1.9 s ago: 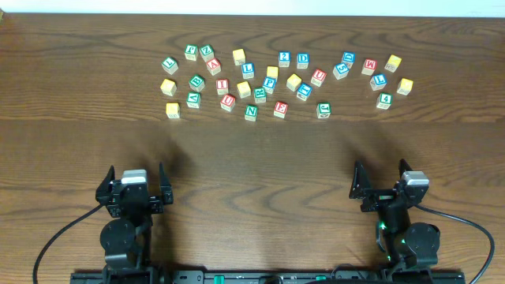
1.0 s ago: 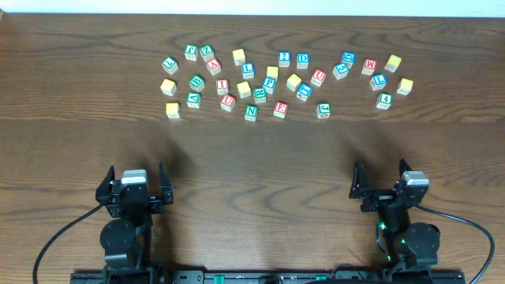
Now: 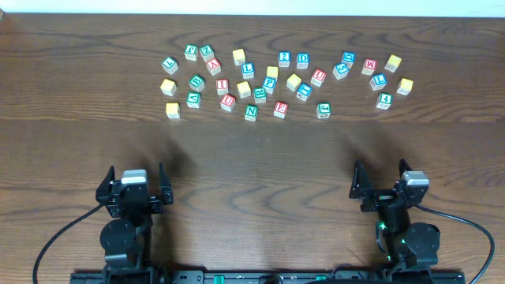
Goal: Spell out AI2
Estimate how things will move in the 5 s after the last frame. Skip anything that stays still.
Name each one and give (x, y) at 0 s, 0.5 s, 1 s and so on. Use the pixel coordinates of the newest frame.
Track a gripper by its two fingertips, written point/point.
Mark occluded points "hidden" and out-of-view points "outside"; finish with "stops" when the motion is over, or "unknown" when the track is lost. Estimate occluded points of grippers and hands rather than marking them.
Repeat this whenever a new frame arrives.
robot's left gripper: (115, 167)/(159, 164) (115, 167)/(159, 164) (115, 167)/(159, 164) (115, 167)/(159, 164) (113, 162)/(158, 160) (112, 144)/(158, 145) (119, 125)/(164, 129) (127, 91)/(169, 93) (143, 72)/(181, 73) (166, 40)/(201, 34) (191, 55)/(216, 46)
robot's right gripper: (358, 161)/(397, 160) (358, 161)/(397, 160) (362, 160)/(402, 161) (369, 158)/(409, 161) (370, 156)/(412, 159) (377, 148)/(422, 151) (367, 116)/(413, 115) (355, 90)/(399, 88) (346, 88)/(387, 83) (343, 89)/(383, 84) (342, 91)/(382, 86)

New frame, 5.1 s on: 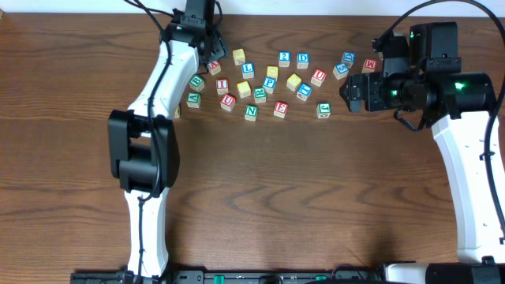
red letter A block: (214, 66) hidden hidden hidden hidden hidden hidden hidden (208, 80) (215, 112) (234, 139)
robot's left gripper: (193, 57)/(217, 48) (206, 64)/(228, 56) (207, 64)/(223, 59) (205, 60)/(221, 54) (206, 58)/(220, 52) (206, 60)/(220, 54) (208, 64)/(217, 61) (208, 65)/(216, 62) (198, 50)/(208, 48) (212, 107)/(222, 106) (231, 135)/(240, 135)

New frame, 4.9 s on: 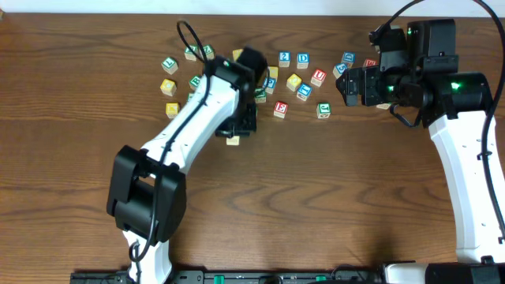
red letter A block: (233, 138) (238, 145) stops
red letter I block: hidden (223, 86) (223, 86) (223, 86) (223, 86) (223, 86) (223, 86) (223, 86) (223, 86) (223, 85) (234, 110)
robot's left gripper: (229, 133)/(239, 134) (233, 141)/(242, 141) (234, 144)/(245, 143) (233, 144)/(245, 143) (222, 91)/(244, 91) (211, 59)/(232, 59) (216, 77)/(234, 77) (216, 82)/(231, 82) (219, 82)/(228, 82) (217, 78)/(226, 78) (233, 98)/(243, 99)

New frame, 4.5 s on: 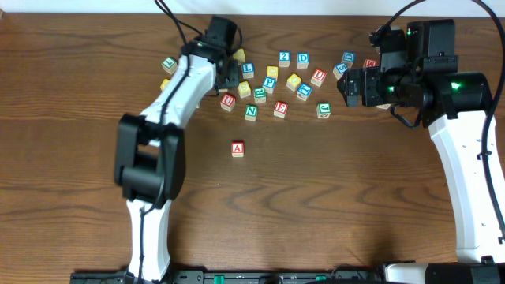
red letter I block: (223, 85) (234, 110) (245, 135) (254, 155) (259, 159) hidden hidden hidden hidden hidden (255, 151)
robot's left gripper: (217, 78)/(226, 78) (233, 98)/(243, 99) (254, 136)/(264, 138) (250, 148)/(260, 148) (258, 154)/(267, 154) (253, 146)/(262, 147) (252, 145)/(261, 145) (249, 145)/(263, 146) (247, 146)/(263, 147) (226, 99)/(248, 98) (173, 98)/(195, 92)
robot's right gripper: (339, 84)/(379, 78) (339, 82)/(380, 76) (338, 84)/(378, 77) (334, 89)/(373, 83) (348, 81)/(386, 79) (347, 81)/(386, 79) (347, 81)/(386, 79) (347, 81)/(386, 79) (348, 81)/(386, 78) (344, 75)/(382, 72) (331, 39)/(368, 38)

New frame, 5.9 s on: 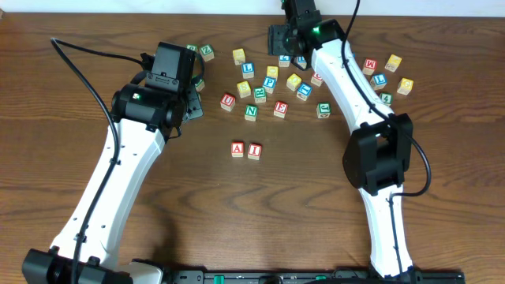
blue number 2 block: (284, 59) (284, 59) (284, 59) hidden hidden hidden hidden hidden (287, 142) (279, 151) (277, 151)
robot's right gripper: (272, 41)/(294, 42) (271, 50)/(291, 50) (275, 49)/(290, 50) (279, 52)/(290, 52) (281, 52)/(288, 53) (282, 53)/(288, 54) (292, 29)/(299, 28) (301, 76)/(308, 76) (284, 129)/(291, 128) (273, 148)/(279, 147) (269, 148)/(276, 147)

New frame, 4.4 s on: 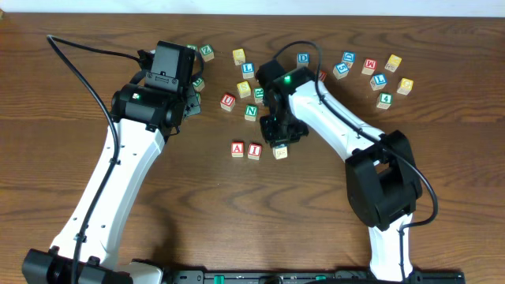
robot's right gripper: (274, 146)/(280, 144) (270, 149)/(276, 148) (270, 144)/(277, 144) (270, 145)/(278, 144) (269, 147)/(280, 145) (272, 141)/(286, 140) (289, 147)/(305, 147) (289, 155)/(302, 155) (286, 154)/(300, 154) (280, 153)/(294, 153) (280, 158)/(295, 158)

